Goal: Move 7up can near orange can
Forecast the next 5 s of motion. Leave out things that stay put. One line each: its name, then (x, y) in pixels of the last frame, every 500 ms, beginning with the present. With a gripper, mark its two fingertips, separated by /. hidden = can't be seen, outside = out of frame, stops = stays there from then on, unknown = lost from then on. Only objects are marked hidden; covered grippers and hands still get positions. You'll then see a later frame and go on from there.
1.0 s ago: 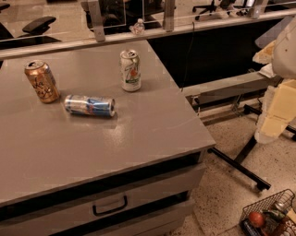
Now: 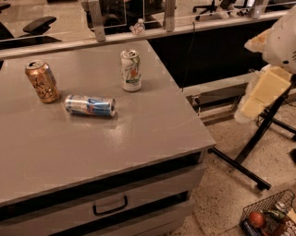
robot gripper: (239, 119)/(246, 46) (226, 111)/(238, 42) (212, 102)/(230, 38) (196, 95)/(218, 36) (173, 89)/(197, 37) (156, 85)/(181, 41) (143, 83)/(167, 44) (135, 82)/(159, 44) (127, 81)/(149, 45) (121, 77)/(138, 49) (119, 71)/(129, 55)

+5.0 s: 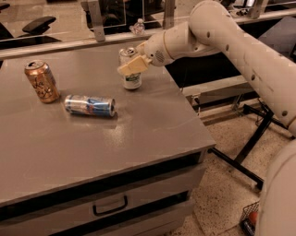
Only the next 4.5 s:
white 7up can: (130, 69) (115, 61) (97, 59) (93, 60) (84, 63) (78, 68) (72, 72) (67, 76) stops
robot gripper: (119, 71)/(129, 55) (105, 63)/(114, 48) (85, 60)/(95, 45) (81, 62)/(92, 46) (73, 64)/(83, 49) (66, 69)/(76, 54) (59, 73)/(69, 58) (54, 80)/(66, 60) (54, 89)/(69, 55) (61, 87)/(80, 52)

